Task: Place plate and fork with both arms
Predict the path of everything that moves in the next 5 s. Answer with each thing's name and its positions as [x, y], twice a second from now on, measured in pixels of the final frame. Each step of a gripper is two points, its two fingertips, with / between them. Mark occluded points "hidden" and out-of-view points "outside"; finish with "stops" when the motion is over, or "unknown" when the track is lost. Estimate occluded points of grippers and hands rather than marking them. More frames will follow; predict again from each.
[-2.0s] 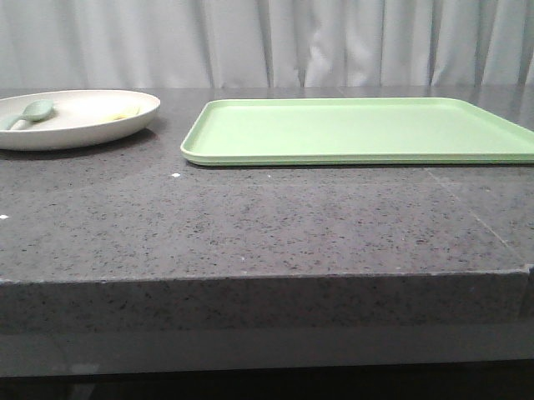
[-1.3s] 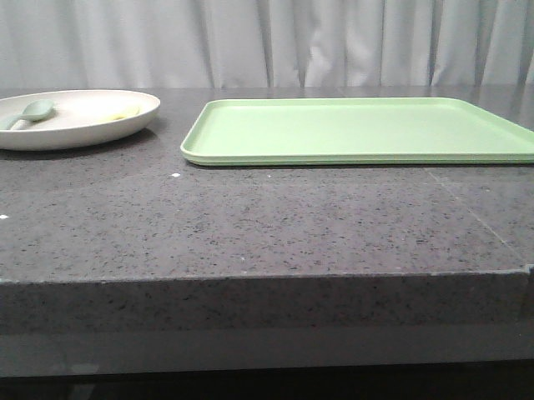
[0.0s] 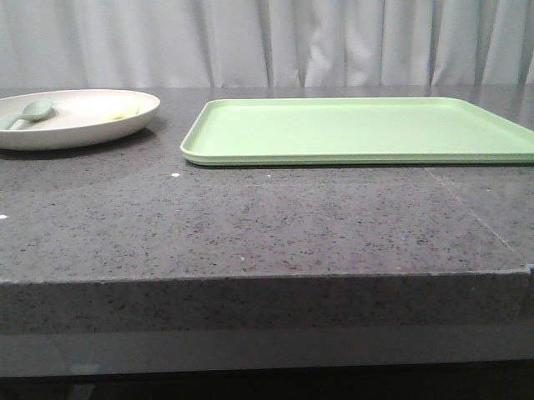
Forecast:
cream round plate: [65, 119] [65, 119] [65, 119] [65, 119] [65, 119] [65, 119] [65, 119] [104, 112] [144, 106] [214, 91] [308, 72]
yellow plastic fork: [118, 113] [118, 113] [118, 113] [118, 113] [118, 113] [118, 113] [118, 113] [157, 111] [196, 109] [264, 95] [354, 71]
pale green spoon: [26, 115] [26, 115] [26, 115] [26, 115] [26, 115] [26, 115] [26, 115] [68, 106] [111, 97] [177, 84] [260, 68]
light green tray: [359, 131] [359, 131] [359, 131] [359, 131] [359, 131] [359, 131] [359, 131] [370, 130] [381, 130] [388, 130] [391, 130]
robot's left gripper: outside outside outside outside outside outside outside outside [25, 98]/[28, 97] [137, 90]/[139, 89] [213, 77]/[215, 76]

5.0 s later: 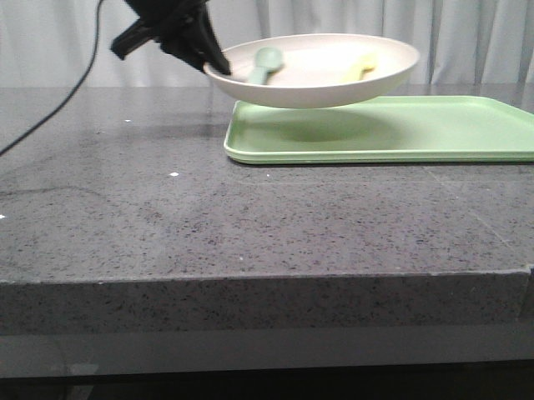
cream round plate: [312, 71] [369, 94] [368, 112] [366, 119] stops
yellow plastic fork: [358, 70] [410, 93] [406, 114] [404, 118] stops
pale green spoon: [264, 68] [313, 90] [312, 106] [312, 113] stops
robot's left gripper: [218, 76]/[220, 75] [281, 94]/[283, 93] [276, 113]/[280, 111] [257, 94]/[288, 80] outside outside outside outside outside stops
robot's right gripper: outside outside outside outside outside outside [486, 6]/outside [425, 54]/[466, 58] [408, 98]/[437, 100] [408, 117]/[445, 120] [413, 121]/[439, 123]

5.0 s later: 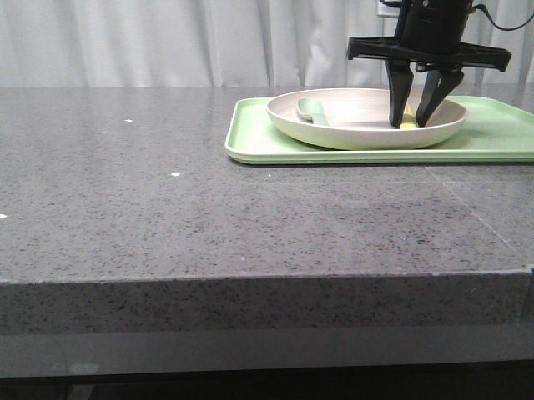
yellow plastic fork: [407, 118] [407, 119] [407, 119] [430, 91] [500, 29] [508, 104] [497, 129] stops
robot's right gripper: [414, 121]/[438, 123] [418, 122]/[434, 123] [418, 122]/[433, 123] [426, 84]/[440, 85] [516, 21]/[532, 21] [525, 102]/[532, 103] [508, 125]/outside [517, 71]/outside outside outside outside

